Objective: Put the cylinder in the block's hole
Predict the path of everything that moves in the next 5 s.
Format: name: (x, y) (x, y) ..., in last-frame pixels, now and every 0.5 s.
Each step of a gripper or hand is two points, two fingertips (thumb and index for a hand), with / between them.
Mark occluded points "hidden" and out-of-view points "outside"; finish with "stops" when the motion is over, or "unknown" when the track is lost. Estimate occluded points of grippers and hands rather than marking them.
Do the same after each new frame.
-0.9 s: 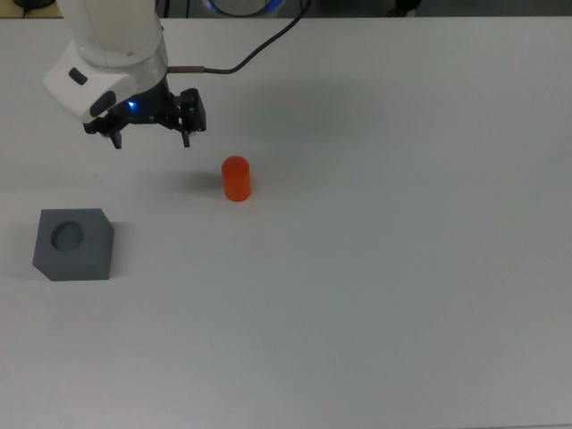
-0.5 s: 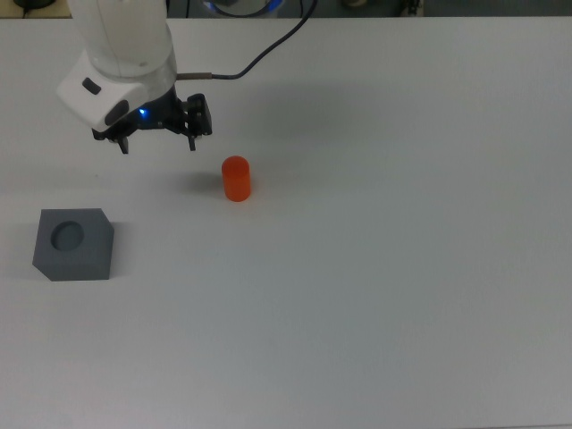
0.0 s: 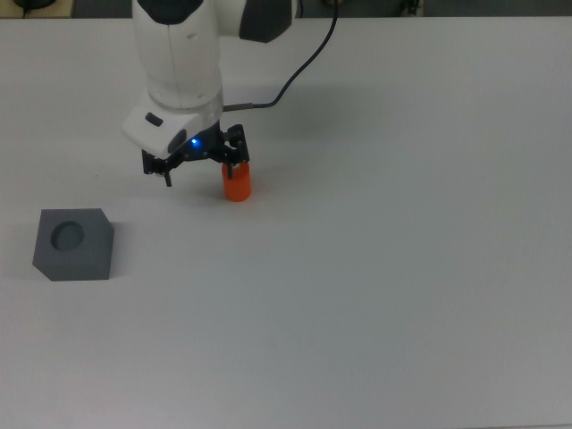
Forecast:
orange cylinder: (236, 179) (236, 179) (228, 181) (225, 180) (223, 173) (220, 160) (215, 140) (208, 116) (200, 89) (191, 59) (186, 32)
gripper: (172, 181)/(228, 175) (199, 179)/(251, 170) (218, 181)/(256, 172) (220, 181)/(253, 174) (197, 175)/(246, 164) (191, 171)/(241, 160) (141, 165)/(200, 163) (119, 156)/(180, 157) (120, 156)/(182, 157) (130, 158)/(191, 158) (131, 158)/(191, 157)

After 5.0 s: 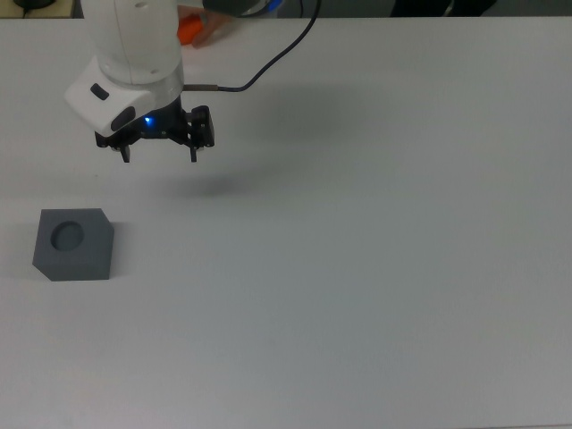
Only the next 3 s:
orange cylinder: (186, 30) (240, 27) (243, 77) (233, 167) (225, 181) stops
human hand: (195, 45)/(174, 21) (252, 29)/(222, 31) (258, 81)/(229, 84) (249, 170)/(220, 174) (247, 162)/(229, 159) outside outside

